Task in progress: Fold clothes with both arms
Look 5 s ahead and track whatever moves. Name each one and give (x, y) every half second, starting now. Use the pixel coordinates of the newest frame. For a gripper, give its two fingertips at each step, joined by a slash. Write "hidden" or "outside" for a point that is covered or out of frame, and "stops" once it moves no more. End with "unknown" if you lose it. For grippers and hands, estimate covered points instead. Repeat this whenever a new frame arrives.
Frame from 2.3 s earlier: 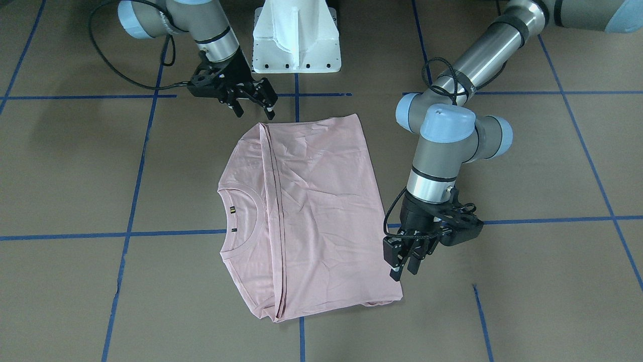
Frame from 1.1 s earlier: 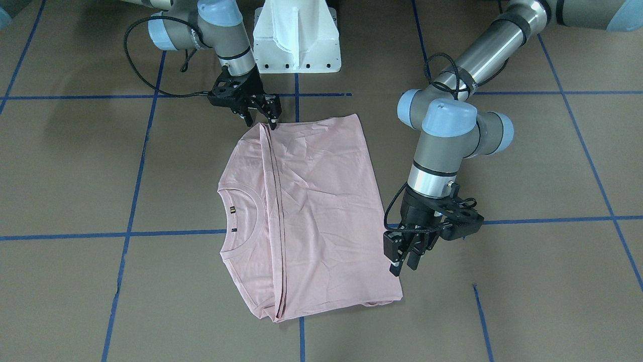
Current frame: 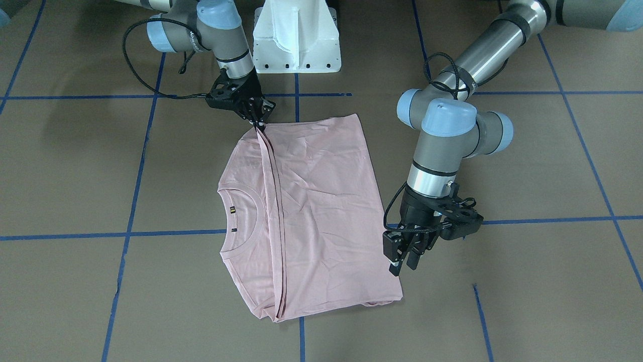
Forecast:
robot's left gripper: (410, 269)/(394, 275) (410, 269)/(394, 275) (409, 268)/(392, 274) (408, 268)/(392, 273) (408, 267)/(392, 273) (408, 267)/(391, 273) (393, 230)/(379, 235) (379, 152)/(366, 156) (367, 125)/(355, 131) (360, 119)/(348, 125) (356, 116)/(346, 121)
robot's right gripper: (262, 132)/(261, 132) (265, 135)/(252, 132) (265, 135)/(249, 132) (263, 136)/(248, 133) (256, 136)/(255, 136) (257, 135)/(256, 135) (255, 128)/(255, 128) (255, 122)/(254, 122) stops

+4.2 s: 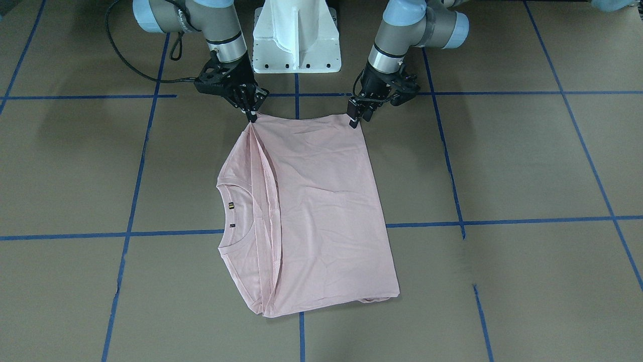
pink t-shirt: (305, 216) (305, 216) (305, 215) (300, 201) (295, 187) (292, 187) (294, 208) (300, 213) stops
robot's left gripper: (365, 122)/(353, 128) (357, 116)/(345, 122) (356, 117)/(347, 121) (348, 112)/(347, 112) (342, 80)/(342, 80) (352, 130)/(351, 130) (367, 180)/(366, 180) (384, 241)/(383, 242) (420, 259)/(394, 266) (514, 245)/(477, 242) outside/(634, 200)
robot's right gripper: (254, 122)/(254, 122) (254, 122)/(254, 122) (255, 121)/(254, 121) (254, 118)/(253, 118) (245, 82)/(244, 82) (242, 126)/(241, 126) (242, 193)/(241, 193) (247, 264)/(241, 261) (219, 291)/(188, 279) (86, 285)/(48, 277) outside

